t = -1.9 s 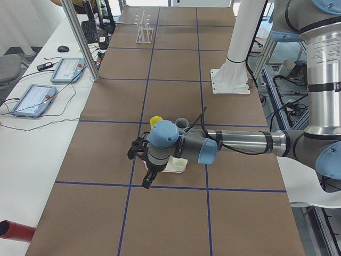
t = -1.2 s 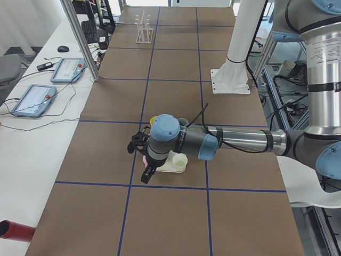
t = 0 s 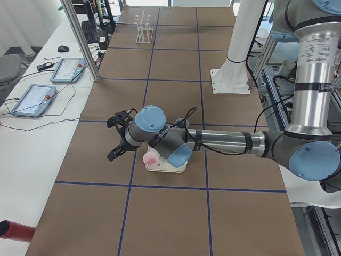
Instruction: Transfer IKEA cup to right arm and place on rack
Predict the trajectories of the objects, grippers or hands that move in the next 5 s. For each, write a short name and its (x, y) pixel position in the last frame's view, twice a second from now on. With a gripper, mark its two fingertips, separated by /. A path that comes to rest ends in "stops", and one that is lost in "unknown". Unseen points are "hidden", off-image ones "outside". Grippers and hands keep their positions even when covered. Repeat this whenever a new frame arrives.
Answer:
pink cup: (151, 161) (151, 161) (151, 161) (151, 161) (151, 161) (151, 161) (151, 161) (151, 161) (144, 147) (138, 127) (142, 89)
robot's left gripper: (112, 157)/(129, 146) (120, 151)/(135, 140) (132, 163)/(144, 150) (138, 168)/(148, 154) (141, 167)/(149, 156) (144, 166)/(148, 160) (145, 164)/(148, 162) (148, 160)/(148, 160) (141, 157)/(142, 156) (135, 134)/(135, 134) (140, 97)/(140, 96)
robot's right gripper: outside (168, 7)/(166, 4) (168, 15)/(166, 11) (168, 16)/(167, 12) (168, 16)/(167, 12) (168, 16)/(167, 12) (169, 16)/(167, 12) (168, 16)/(167, 12) (166, 16)/(164, 13) (162, 20)/(158, 18) (160, 27)/(154, 25)

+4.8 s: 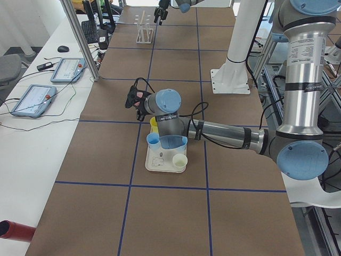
pink cup: (140, 99) (146, 71) (153, 43) (156, 42) (159, 41) (161, 41) (163, 41) (165, 41) stops
robot's left gripper: (137, 110)/(137, 110) (146, 74)/(146, 73) (156, 52)/(156, 52) (164, 43)/(164, 43) (164, 45)/(164, 44) (163, 47)/(163, 46) (165, 46)/(165, 46) (168, 47)/(168, 47) (169, 48)/(169, 47) stops
robot's right gripper: (161, 25)/(156, 22) (160, 33)/(153, 29) (165, 43)/(155, 39) (173, 48)/(162, 44) (176, 48)/(164, 44) stops

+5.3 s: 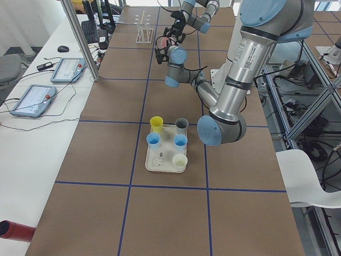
pink cup: (166, 43) (166, 43) (163, 42) (158, 40) (152, 36) (141, 24) (131, 15) (131, 12) (131, 12) (132, 14) (133, 15)
robot's left gripper: (169, 50)/(169, 50) (169, 50)/(169, 50) (169, 50)/(169, 47) (169, 65)/(168, 51) (162, 78)/(163, 64) (162, 80)/(165, 66) stops
robot's right gripper: (175, 47)/(165, 44) (174, 47)/(165, 44) (173, 47)/(165, 44) (169, 47)/(161, 43) (159, 38)/(152, 35) (145, 25)/(138, 20) (136, 13)/(128, 10) (134, 7)/(127, 6) (135, 10)/(128, 9) (135, 13)/(129, 13) (137, 14)/(130, 14)

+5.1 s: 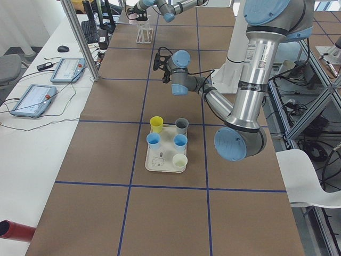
pink cup: (133, 15) (134, 20) (135, 24) (135, 27) stops
robot's left gripper: (164, 79)/(166, 65) (164, 79)/(166, 65) (164, 79)/(166, 65) (164, 79)/(166, 65) (164, 79)/(167, 65) (160, 89)/(165, 76) (152, 107)/(160, 95) (143, 126)/(152, 115) (138, 147)/(148, 136) (141, 153)/(149, 141) (145, 152)/(153, 139)
robot's right gripper: (137, 15)/(130, 15) (138, 17)/(132, 17) (139, 18)/(132, 18) (140, 17)/(131, 17) (139, 17)/(130, 16) (143, 23)/(133, 16) (151, 35)/(144, 26) (157, 44)/(152, 37) (160, 47)/(154, 39) stops

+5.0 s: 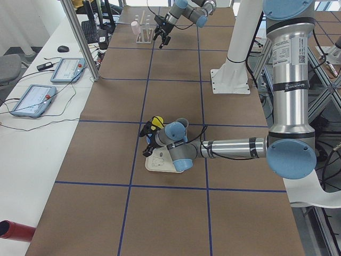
blue cup: (153, 141) (153, 141) (153, 141) (153, 133) (151, 111) (149, 89) (151, 62) (156, 47) (157, 46) (159, 45) (162, 46)
robot's left gripper: (145, 152)/(152, 140) (147, 151)/(153, 140) (149, 147)/(151, 145) (151, 143)/(152, 142) (144, 134)/(144, 134) (144, 101)/(144, 101) (155, 68)/(155, 67) (163, 49)/(163, 49) (163, 49)/(162, 48) (162, 51)/(162, 50) (166, 51)/(166, 51)
robot's right gripper: (161, 48)/(155, 41) (161, 48)/(155, 41) (161, 48)/(155, 41) (161, 48)/(155, 41) (161, 49)/(155, 41) (161, 52)/(155, 45) (166, 55)/(158, 49) (169, 55)/(160, 49) (172, 54)/(162, 48) stops

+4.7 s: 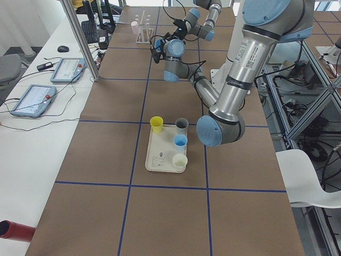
blue cup: (160, 45) (163, 46) (166, 47) (165, 48) (165, 49) (165, 49) (165, 48) (161, 46) (158, 43) (153, 31) (148, 18)
robot's left gripper: (163, 51)/(163, 51) (168, 52)/(168, 51) (170, 53)/(170, 53) (169, 55)/(169, 54) (169, 55)/(169, 55) (169, 55)/(169, 55) (169, 56)/(168, 54) (169, 60)/(166, 49) (169, 66)/(167, 51) (168, 72)/(167, 57) (168, 72)/(167, 58)
robot's right gripper: (174, 53)/(163, 47) (174, 53)/(164, 47) (174, 53)/(164, 47) (174, 54)/(164, 47) (174, 54)/(164, 48) (172, 54)/(164, 49) (171, 53)/(163, 48) (170, 53)/(162, 48) (162, 50)/(156, 44) (154, 41)/(149, 34) (150, 23)/(144, 16)

